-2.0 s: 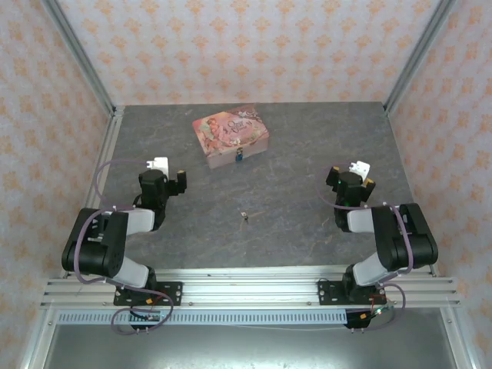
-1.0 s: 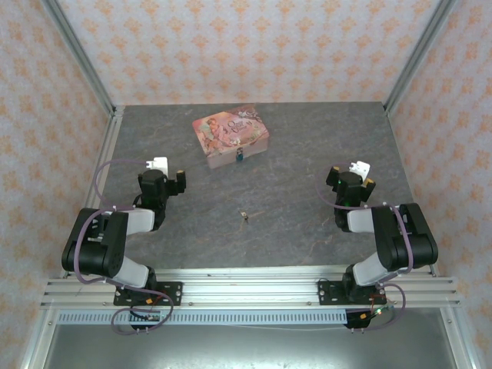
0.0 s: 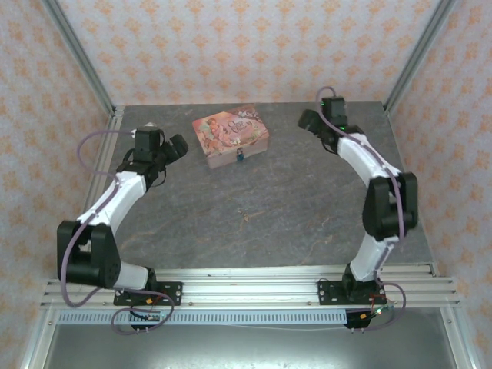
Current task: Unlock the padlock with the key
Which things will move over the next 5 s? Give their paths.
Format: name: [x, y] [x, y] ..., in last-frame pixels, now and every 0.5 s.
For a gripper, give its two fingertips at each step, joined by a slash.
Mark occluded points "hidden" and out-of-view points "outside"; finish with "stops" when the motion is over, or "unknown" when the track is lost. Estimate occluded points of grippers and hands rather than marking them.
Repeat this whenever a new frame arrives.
pink illustrated tin box: [231, 136] [231, 136] [243, 147] [254, 159] stops
small blue padlock: [241, 156] [241, 156] [248, 169] [256, 184] [256, 184] hidden hidden hidden hidden hidden hidden
robot's left gripper: [159, 155]/[180, 143] [192, 150]/[205, 140] [208, 145]/[217, 139] [216, 166]/[230, 161] [196, 169]/[215, 165] [189, 200]/[206, 197] [192, 213]/[208, 209] stops
robot's right gripper: [306, 119]/[327, 129] [259, 120]/[277, 127] [259, 134]/[271, 139] [270, 158]/[290, 163] [279, 153]/[300, 158] [252, 203]/[265, 199] [240, 206]/[247, 202] [241, 214]/[248, 209] stops

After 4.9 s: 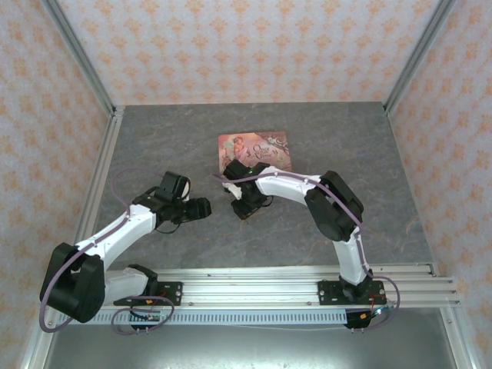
small metal keys on ring: [244, 216] [244, 216] hidden hidden [225, 197] [225, 196] [226, 196] [225, 197] [225, 200] stops
robot's left gripper: [191, 214]/[208, 210] [189, 216]/[207, 212] [190, 209]/[206, 206] [201, 193]/[213, 193] [217, 183]/[221, 184] [222, 185]/[225, 187] [227, 189]/[228, 190] [225, 190]/[225, 190] [227, 191]/[227, 191] stops
robot's right gripper: [242, 216]/[247, 212] [244, 215]/[246, 214] [244, 216]/[244, 216] [235, 197]/[235, 197] [228, 196]/[228, 196] [227, 196]/[227, 196] [227, 196]/[227, 196] [230, 200]/[234, 194] [232, 206]/[236, 200] [230, 204]/[232, 197] [227, 205]/[228, 202]

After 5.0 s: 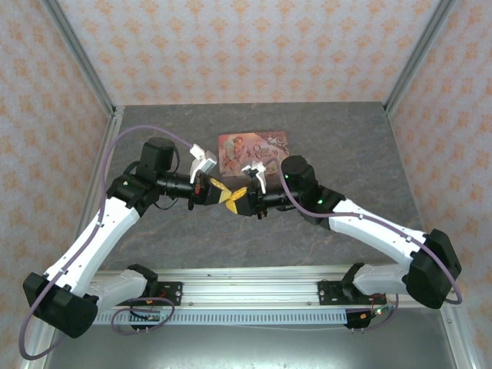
small metal keys on ring: [228, 200] [228, 200] [227, 196] [227, 194] [227, 193] [228, 193] [228, 193] [231, 201] [232, 201] [234, 204] [240, 181]
robot's left gripper: [230, 193]/[230, 193] [228, 187]/[230, 195] [224, 188]/[227, 191] [226, 186]/[227, 187] [226, 188]/[227, 188] [227, 192]/[228, 193] [227, 195]/[227, 195] [230, 199]/[230, 199] [232, 200]/[232, 200] [231, 200]/[232, 200] [222, 181]/[229, 183]
robot's right gripper: [227, 205]/[228, 202] [227, 202]/[227, 201] [230, 194]/[230, 194] [230, 192]/[230, 192] [229, 192]/[229, 192] [228, 196]/[228, 195] [230, 197]/[232, 194] [240, 185]/[245, 180] [234, 194]/[236, 193] [233, 194]/[233, 194] [243, 174]/[243, 174]

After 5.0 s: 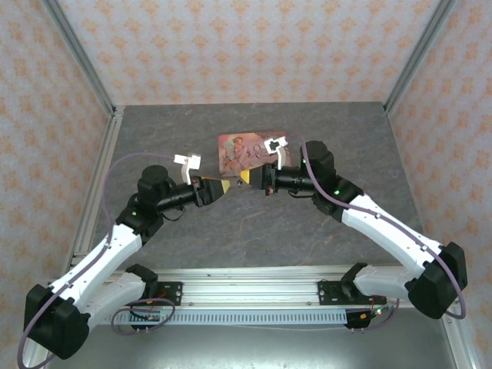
small metal keys on ring: [240, 181] [234, 188] [234, 187] [234, 186] [236, 184] [237, 183] [238, 182] [239, 183] [236, 183] [224, 196] [221, 204]
robot's left gripper: [222, 181]/[229, 183] [232, 175]/[235, 178] [233, 179]/[236, 182] [234, 180]/[236, 182] [235, 181]/[236, 182] [235, 181]/[237, 183] [237, 182]/[239, 184] [237, 185]/[238, 185] [232, 188]/[232, 188] [220, 199]/[220, 199] [216, 210]/[216, 210]
robot's right gripper: [243, 174]/[243, 174] [237, 176]/[237, 176] [237, 174]/[237, 174] [238, 174]/[238, 174] [238, 174]/[238, 174] [240, 173]/[240, 173] [240, 173]/[240, 173] [240, 174]/[241, 174] [242, 175]/[245, 173] [253, 178]/[267, 177] [257, 190]/[272, 190]

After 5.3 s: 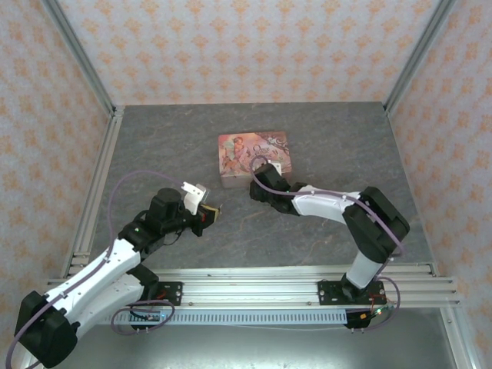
pink illustrated tin box: [254, 159] [254, 159] [254, 157] [252, 160] [248, 164] [243, 167] [238, 169] stops
small metal keys on ring: [220, 209] [221, 209] [221, 211] [226, 213] [235, 208] [236, 203] [234, 199] [235, 198] stops
robot's left gripper: [217, 211]/[217, 211] [218, 212]/[218, 212] [217, 214]/[217, 214] [222, 216]/[222, 216] [234, 214]/[234, 214] [235, 203]/[236, 203] [231, 202]/[231, 202] [232, 201]/[233, 201] [233, 201]/[234, 201] [233, 197]/[233, 197] [232, 196]/[232, 196]
robot's right gripper: [255, 187]/[268, 188] [247, 182]/[260, 182] [251, 182]/[257, 182] [250, 185]/[254, 184] [251, 185]/[254, 185] [246, 186]/[248, 186] [242, 185]/[244, 186] stops

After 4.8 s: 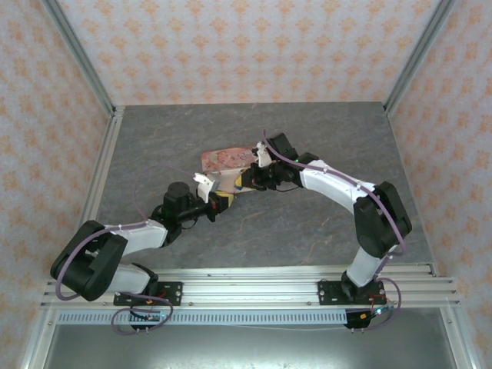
pink illustrated tin box: [237, 170] [237, 169] [236, 169] [236, 169] [241, 166] [247, 164] stops
small blue padlock: [238, 185] [238, 184] [238, 185] [238, 187] [241, 191] [246, 195] [249, 195] hidden hidden hidden hidden
small metal keys on ring: [234, 195] [234, 194] [234, 194] [235, 193] [239, 196] [244, 200] [249, 202] [249, 203] [248, 203] stops
robot's left gripper: [232, 196]/[232, 196] [232, 195]/[232, 195] [232, 194]/[232, 194] [233, 194]/[233, 194] [237, 193]/[237, 193] [243, 201]/[243, 202] [247, 203]/[247, 203] [239, 203]/[244, 206] [235, 202]/[240, 205] [228, 201]/[234, 204] [217, 204]/[223, 207]
robot's right gripper: [241, 184]/[242, 185] [240, 183]/[241, 184] [240, 185]/[241, 185] [239, 185]/[241, 186] [241, 186]/[243, 187] [247, 193]/[249, 194] [247, 192]/[248, 193] [246, 194]/[246, 194] [250, 191]/[257, 192] [242, 193]/[254, 192] [243, 194]/[256, 193]

